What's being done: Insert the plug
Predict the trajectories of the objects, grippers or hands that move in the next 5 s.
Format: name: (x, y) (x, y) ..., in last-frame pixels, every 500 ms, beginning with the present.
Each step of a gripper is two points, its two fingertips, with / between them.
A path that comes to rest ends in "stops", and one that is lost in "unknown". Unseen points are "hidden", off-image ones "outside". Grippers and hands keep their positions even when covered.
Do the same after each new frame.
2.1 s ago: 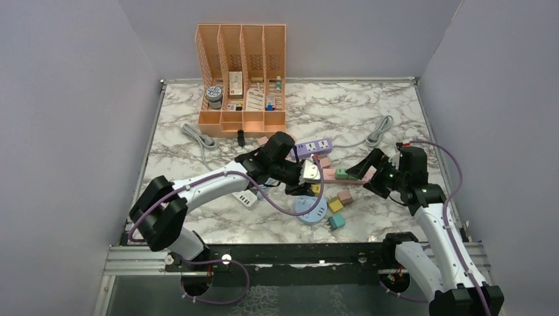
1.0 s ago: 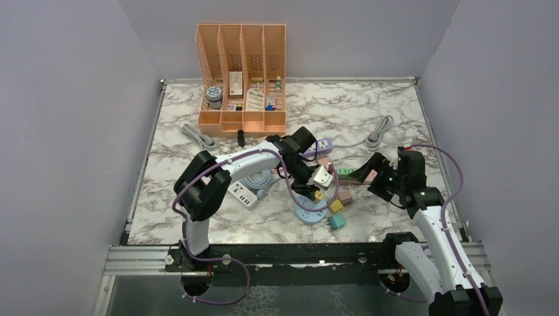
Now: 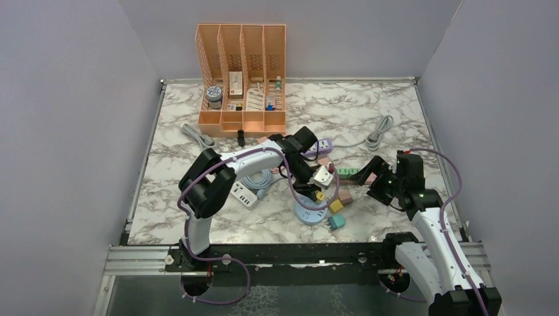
brownish-pink plug adapter: (345, 197) (345, 197) (346, 197) (347, 198) (348, 197) (348, 197) (348, 197) (348, 197) (343, 190) (338, 182) (333, 174)
robot's left gripper: (321, 195)/(317, 200) (319, 195)/(316, 200) (319, 194)/(316, 200) (319, 195)/(316, 200) (318, 186)/(309, 207) (311, 172)/(307, 199) (275, 154)/(297, 164) (275, 167)/(296, 176) (281, 173)/(300, 180) (312, 172)/(329, 176) (318, 169)/(333, 170)
robot's right gripper: (351, 178)/(368, 192) (351, 178)/(367, 192) (350, 179)/(367, 193) (350, 179)/(367, 193) (350, 182)/(367, 196) (347, 186)/(365, 198) (338, 188)/(356, 196) (340, 190)/(357, 197) (341, 188)/(355, 195) (330, 171)/(337, 184) (327, 162)/(331, 176)

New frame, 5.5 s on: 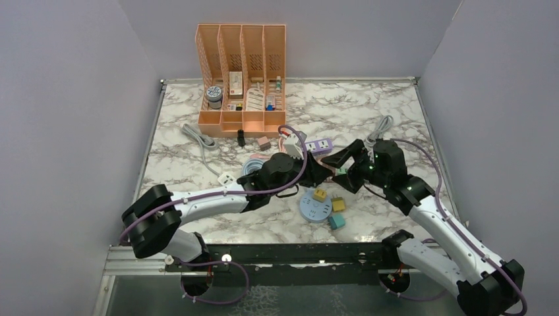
brownish-pink plug adapter: (328, 167) (322, 184) (321, 192) (320, 187) (311, 185) (300, 184) (303, 191) (305, 198) hidden (304, 203) (305, 203)
robot's left gripper: (325, 169)/(330, 170) (317, 183)/(319, 188) (320, 191)/(320, 197) (318, 187)/(318, 193) (306, 172)/(311, 188) (275, 181)/(287, 186) (272, 181)/(281, 182) (262, 172)/(270, 172) stops
robot's right gripper: (323, 159)/(333, 178) (327, 176)/(340, 166) (327, 197)/(328, 179) (322, 193)/(321, 182) (315, 183)/(315, 177) (302, 186)/(304, 182) (304, 192)/(308, 189) (305, 202)/(310, 199) (300, 202)/(303, 197) (305, 205)/(306, 198) (307, 204)/(308, 198)

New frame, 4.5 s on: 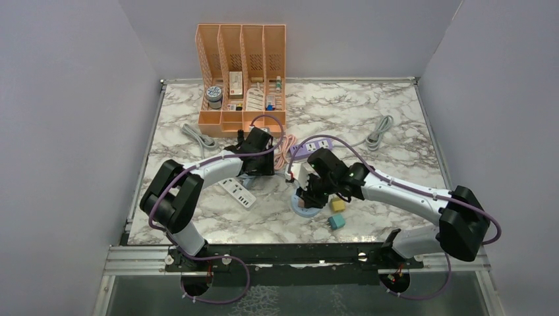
round blue power socket: (307, 202) (307, 202) (307, 202) (303, 199) (295, 193) (292, 189) stops
brownish-pink plug adapter: (304, 203) (305, 203) (304, 203) (300, 201) (293, 194) (290, 191) stops
robot's left gripper: (262, 172)/(273, 172) (262, 172)/(273, 171) (263, 170)/(273, 170) (262, 169)/(272, 167) (260, 163)/(270, 161) (233, 154)/(244, 149) (222, 152)/(236, 145) (221, 151)/(241, 144) (235, 157)/(255, 155) (246, 162)/(266, 162) (252, 169)/(270, 170)
robot's right gripper: (305, 205)/(306, 199) (307, 204)/(308, 198) (307, 205)/(308, 199) (306, 205)/(307, 199) (298, 199)/(299, 193) (293, 193)/(294, 187) (292, 192)/(293, 187) (292, 182)/(301, 168) (327, 202)/(348, 203) (329, 217)/(351, 218) (327, 218)/(341, 219)

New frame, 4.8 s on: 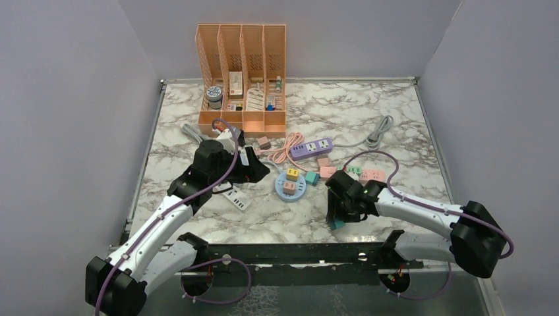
teal plug adapter: (336, 222) (323, 210) (312, 201) (306, 193) (308, 185) (314, 177) (314, 174) (313, 169) (312, 163) (309, 143) hidden
robot's left gripper: (250, 168)/(269, 169) (258, 179)/(274, 179) (283, 201)/(297, 204) (297, 192)/(307, 194) (301, 187)/(305, 188) (310, 173)/(313, 175) (313, 174)/(314, 176) (310, 168)/(312, 170) (308, 164)/(309, 167) (291, 162)/(301, 167) (256, 168)/(275, 170)
robot's right gripper: (328, 219)/(342, 220) (321, 209)/(333, 212) (306, 193)/(315, 201) (299, 186)/(307, 195) (298, 179)/(311, 192) (324, 172)/(331, 171) (314, 168)/(316, 163) (314, 173)/(314, 168) (311, 168)/(310, 165) (309, 148)/(313, 144) (349, 121)/(355, 116)

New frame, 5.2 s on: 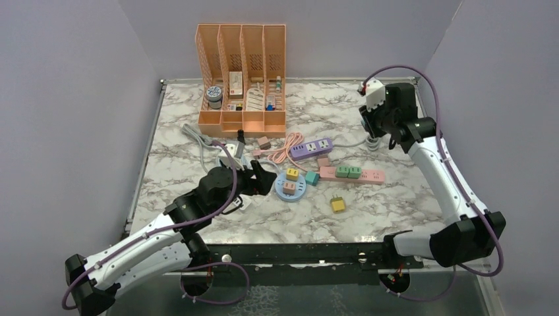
robot's left gripper: (255, 171)/(275, 174) (255, 178)/(274, 188) (258, 177)/(275, 193) (259, 180)/(274, 197) stops
robot's right gripper: (366, 127)/(373, 123) (377, 168)/(381, 163) (377, 172)/(379, 166) (367, 171)/(368, 165) (367, 176)/(367, 170) (366, 174)/(366, 167) (365, 175)/(365, 169) (365, 177)/(365, 170) (362, 179)/(362, 173) (362, 180)/(362, 174) (360, 184)/(361, 174)

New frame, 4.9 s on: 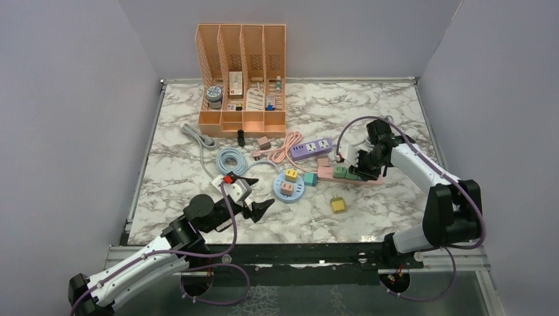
pink plug adapter: (324, 161) (324, 161) (324, 161) (324, 161) (324, 161) (324, 161) hidden (307, 162) (305, 161) stops
robot's left gripper: (260, 180)/(274, 199) (260, 180)/(274, 199) (251, 170)/(271, 182) (249, 173)/(272, 182) (251, 176)/(274, 184) (248, 182)/(270, 187) (250, 176)/(273, 181) (274, 159)/(296, 161) (292, 162)/(305, 159) (300, 163)/(308, 161) (300, 156)/(304, 156)
robot's right gripper: (361, 181)/(362, 174) (360, 182)/(364, 165) (349, 157)/(369, 141) (331, 142)/(350, 143) (314, 161)/(334, 162) (318, 163)/(328, 163) (309, 143)/(319, 143) (304, 167)/(309, 161) (302, 167)/(306, 159) (301, 168)/(304, 161) (298, 171)/(309, 158)

